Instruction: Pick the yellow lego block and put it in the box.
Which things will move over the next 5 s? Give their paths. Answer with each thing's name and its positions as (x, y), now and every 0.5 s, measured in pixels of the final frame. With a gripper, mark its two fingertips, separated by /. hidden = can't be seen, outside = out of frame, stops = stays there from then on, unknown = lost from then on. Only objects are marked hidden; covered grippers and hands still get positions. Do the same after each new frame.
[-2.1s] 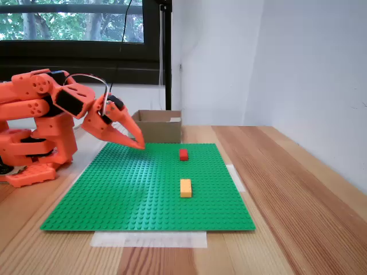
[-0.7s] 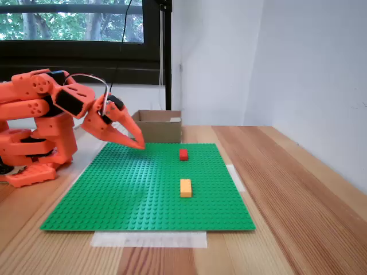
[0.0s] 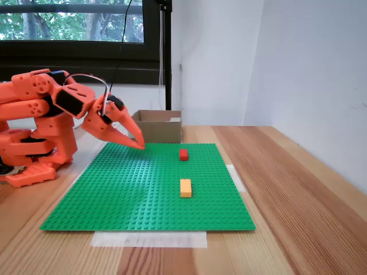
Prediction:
gripper: (142, 156)/(142, 156) (142, 156)/(142, 156) (142, 156)/(142, 156) (142, 156)/(142, 156) (142, 156)/(142, 156) (142, 156)/(142, 156) (142, 153)/(142, 153) (143, 127)/(143, 127) (155, 130)/(155, 130) (166, 144)/(166, 144) (171, 156)/(171, 156)

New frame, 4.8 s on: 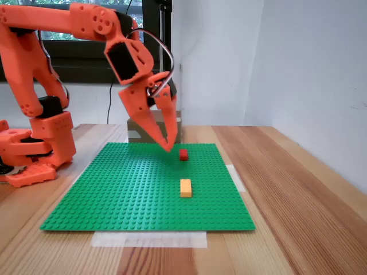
gripper: (171, 152)/(171, 152) (172, 159)/(172, 159) (174, 158)/(182, 156) (173, 163)/(194, 159) (179, 167)/(202, 162) (180, 170)/(204, 165) (177, 173)/(201, 170) (175, 178)/(199, 176) (172, 181)/(196, 181) (174, 184)/(196, 183) (178, 184)/(198, 183)

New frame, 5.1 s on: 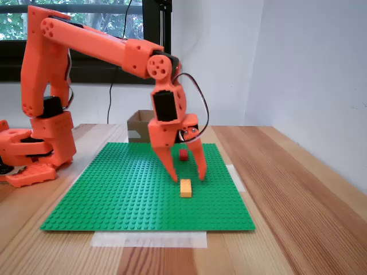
yellow lego block: (186, 188) (186, 188) (186, 188) (186, 188) (186, 189) (186, 189) (183, 189) (182, 188) (180, 165) (178, 141) (176, 118)
gripper: (178, 185)/(199, 184) (180, 189)/(201, 188) (180, 195)/(201, 195) (178, 196)/(198, 196) (178, 196)/(198, 196) (177, 197)/(197, 197) (177, 197)/(188, 197) (177, 196)/(185, 196) (177, 190)/(185, 190) (180, 164)/(188, 162) (175, 125)/(181, 121)

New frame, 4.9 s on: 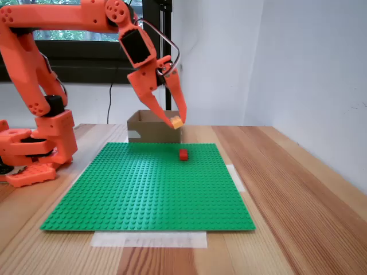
yellow lego block: (177, 122) (171, 104) (165, 94) (160, 98) (158, 104) (164, 105) (169, 109) (169, 114) hidden hidden hidden
gripper: (176, 131)/(183, 128) (174, 104)/(179, 101) (165, 98)/(168, 95) (159, 102)/(162, 99) (159, 107)/(161, 105) (162, 111)/(165, 109) (170, 113)/(172, 111) (168, 119)/(170, 117) (165, 122)/(168, 120) (168, 117)/(179, 107) (179, 95)/(184, 86)

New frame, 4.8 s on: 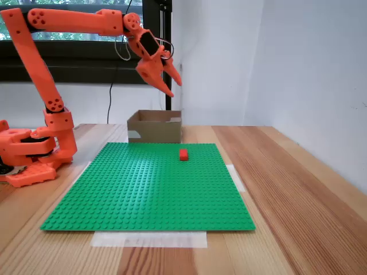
gripper: (174, 98)/(182, 89) (187, 92)/(188, 89) (163, 124)/(163, 124) (148, 148)/(148, 148) (143, 153)/(143, 153) stops

